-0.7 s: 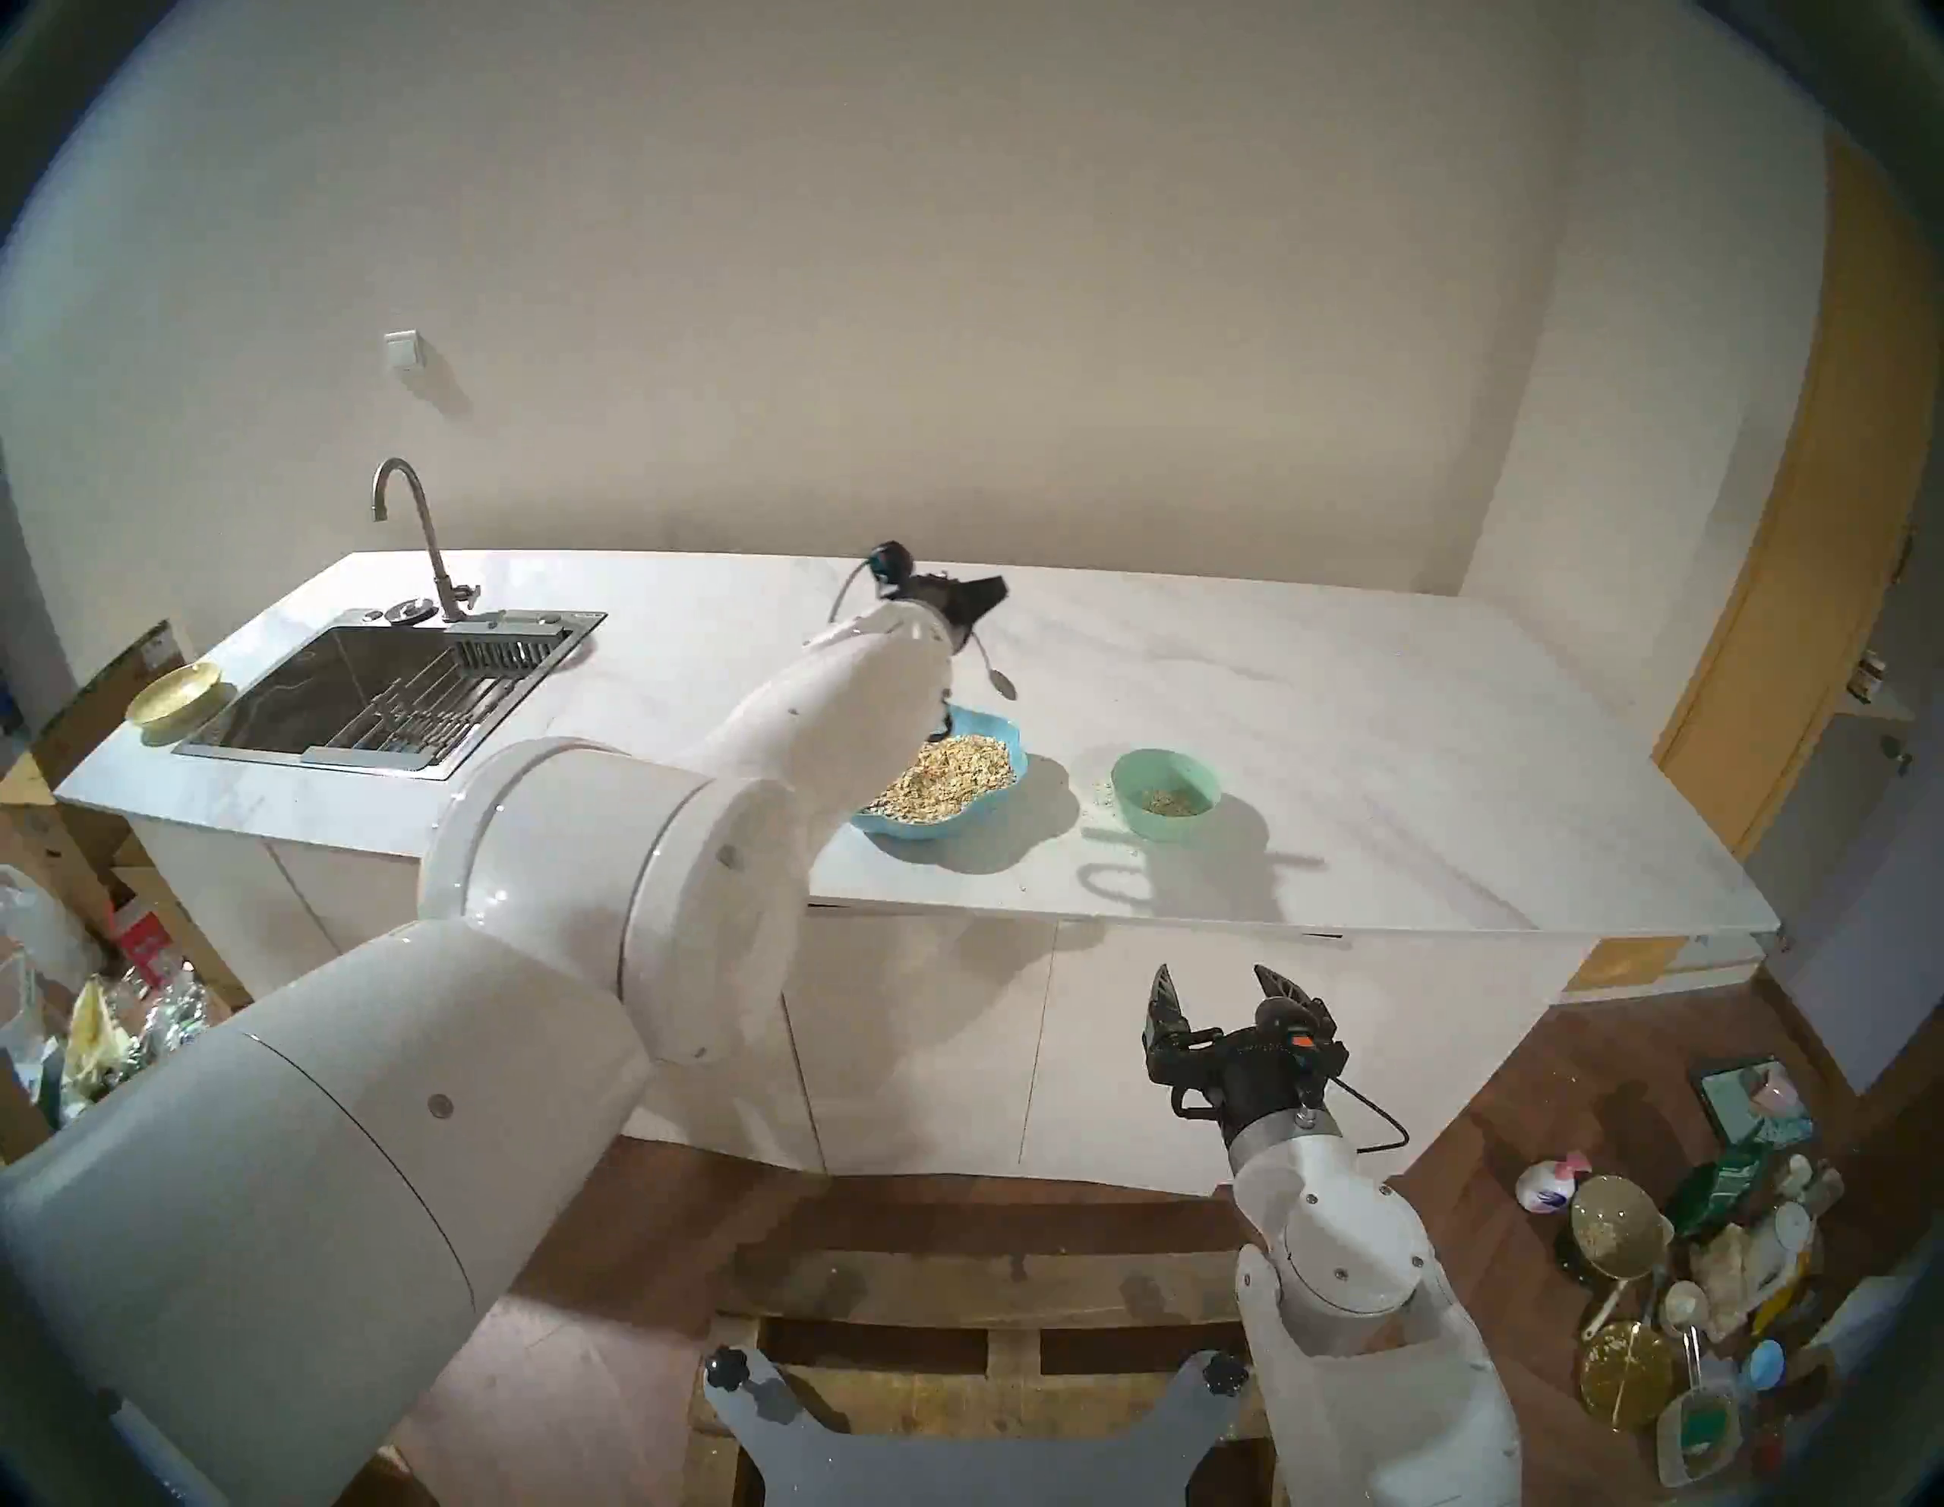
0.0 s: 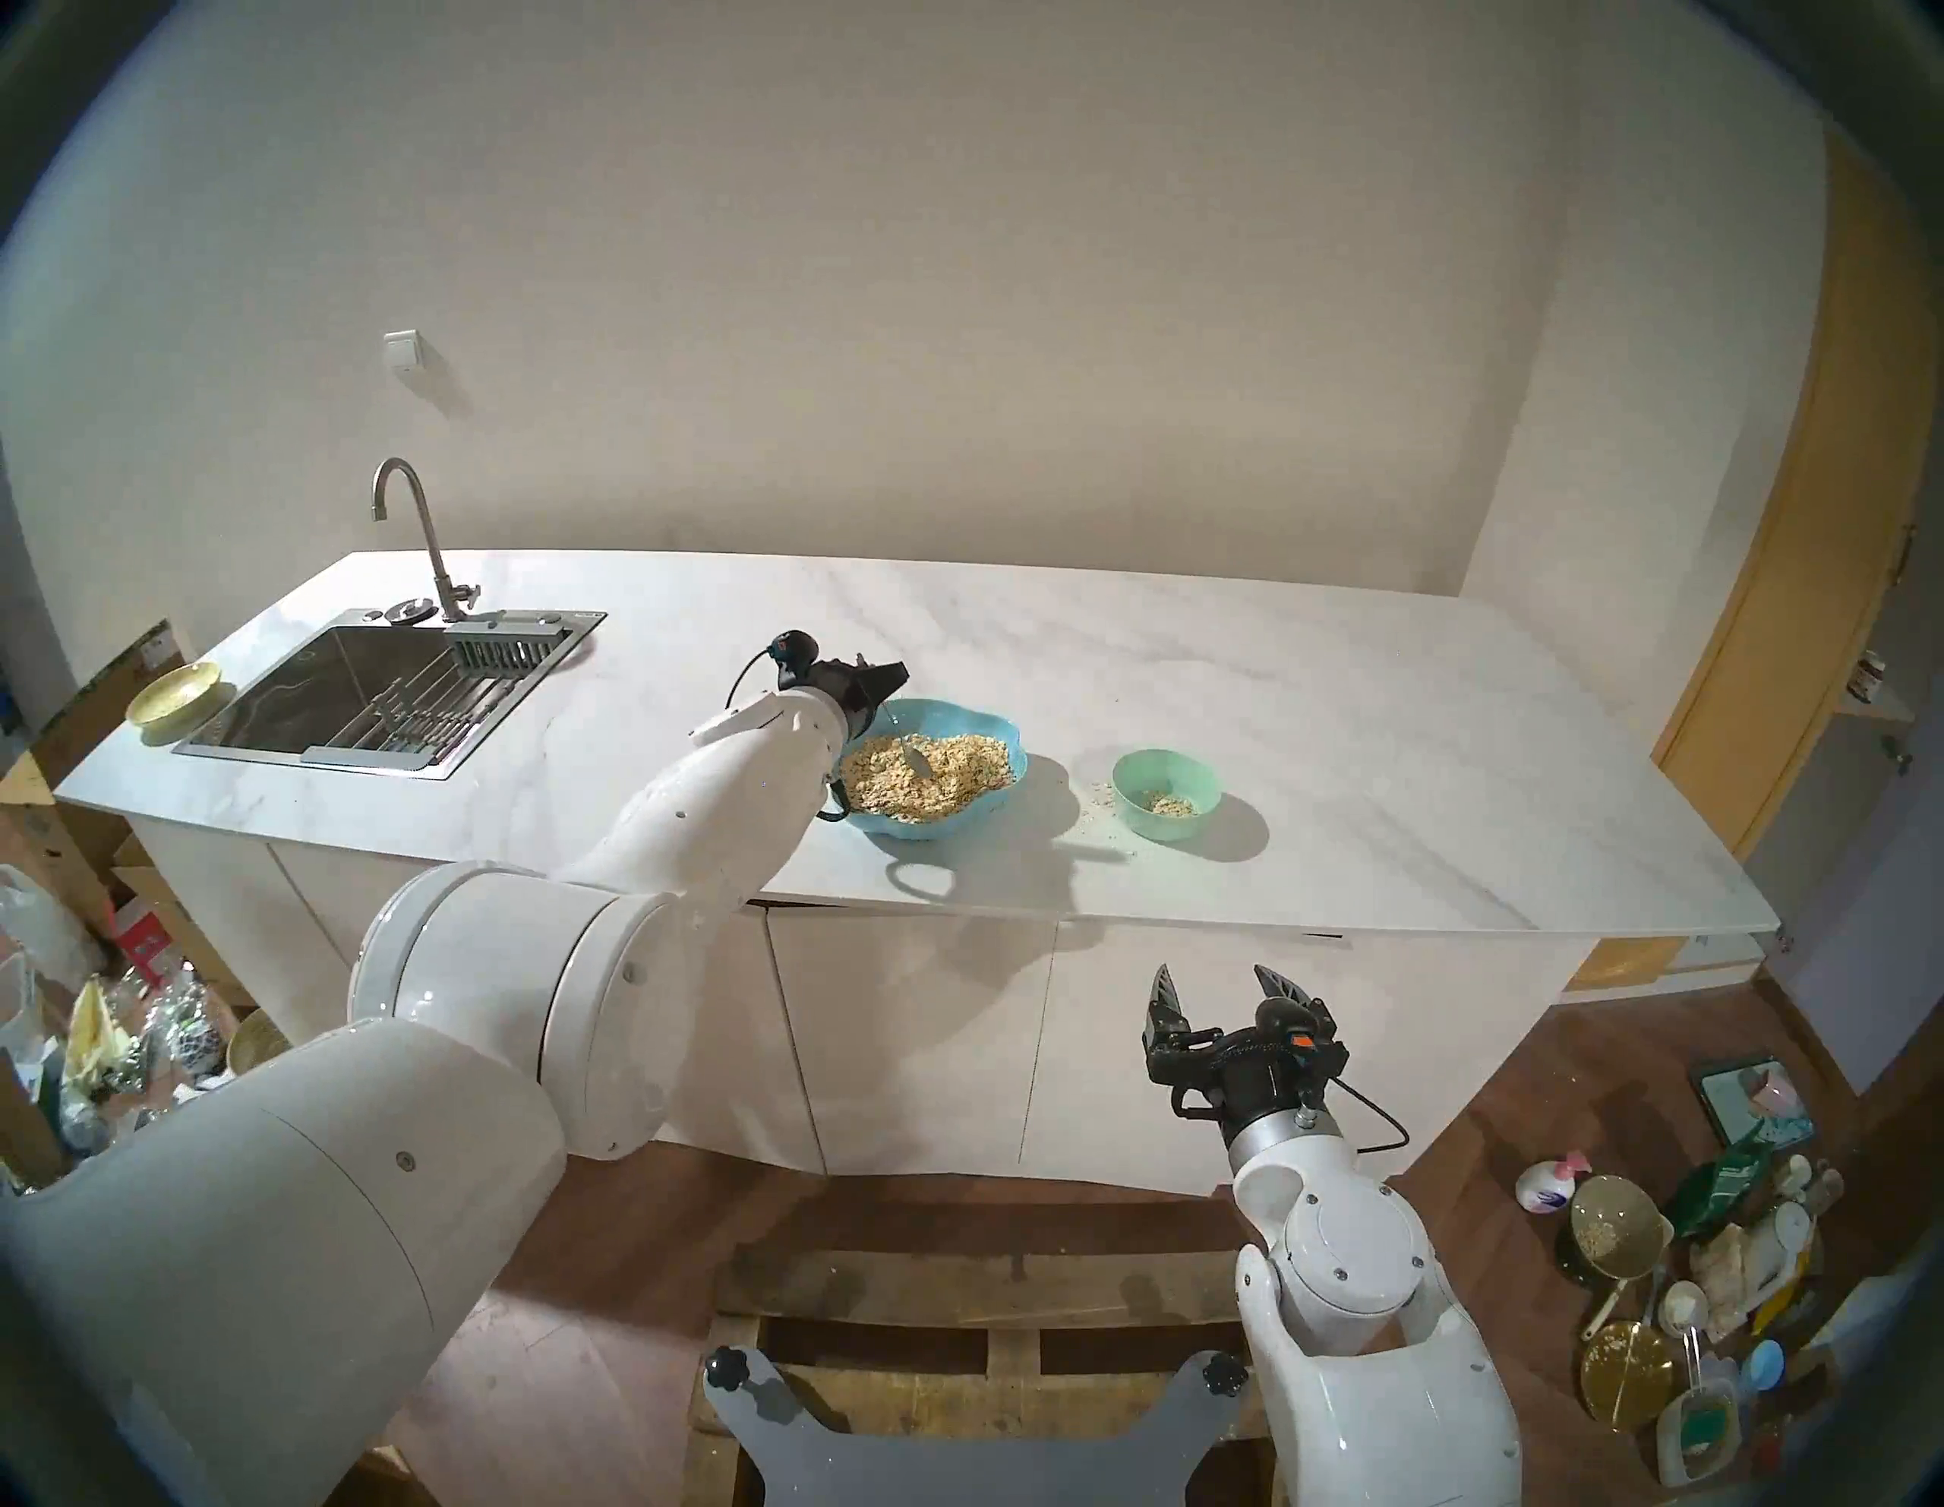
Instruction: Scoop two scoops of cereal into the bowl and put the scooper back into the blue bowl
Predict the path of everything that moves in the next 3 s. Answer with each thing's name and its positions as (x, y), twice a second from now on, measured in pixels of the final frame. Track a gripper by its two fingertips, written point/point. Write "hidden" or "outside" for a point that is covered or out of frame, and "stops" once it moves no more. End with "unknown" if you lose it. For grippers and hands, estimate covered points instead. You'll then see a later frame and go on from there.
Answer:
robot's left gripper: (870, 673)/(872, 672) (862, 669)/(865, 669) (792, 697)/(795, 696) (743, 720)/(810, 695) (671, 631)/(752, 626) (657, 644)/(752, 655) (617, 770)/(717, 767)

